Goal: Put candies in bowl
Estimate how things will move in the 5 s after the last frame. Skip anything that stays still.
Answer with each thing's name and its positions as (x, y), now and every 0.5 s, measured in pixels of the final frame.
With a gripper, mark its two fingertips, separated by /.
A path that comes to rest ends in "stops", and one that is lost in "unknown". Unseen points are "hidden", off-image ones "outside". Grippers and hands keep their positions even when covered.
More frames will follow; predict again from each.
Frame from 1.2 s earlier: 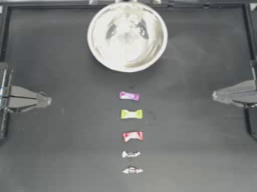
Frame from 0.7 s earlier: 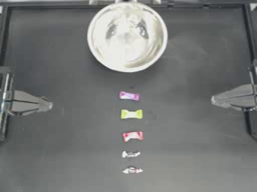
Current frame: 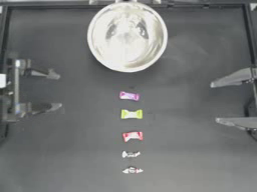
purple wrapped candy: (129, 96) (129, 96) (129, 96) (129, 96) (129, 96) (129, 96) (129, 96) (130, 96) (133, 93) (137, 80) (129, 39)
robot's left gripper: (55, 72)/(56, 106) (92, 72)/(93, 102) (116, 72)/(116, 101) (127, 77)/(125, 104) (130, 79)/(129, 103) (133, 80)/(131, 104) (133, 82)/(132, 104) (133, 84)/(131, 104) (133, 93)/(133, 99) (140, 79)/(139, 86) (129, 32)/(130, 40)

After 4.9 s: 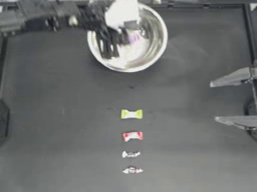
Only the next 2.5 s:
purple wrapped candy: (129, 39) (128, 35) (124, 31) stops
robot's left gripper: (131, 37)/(131, 44) (127, 26)/(129, 39) (128, 19)/(132, 45) (128, 39)/(129, 70) (101, 63)/(101, 97) (90, 74)/(90, 107)
robot's right gripper: (216, 120)/(209, 82) (215, 121)/(208, 83) (214, 120)/(208, 83) (212, 118)/(207, 82) (203, 108)/(201, 74) (170, 106)/(172, 76)

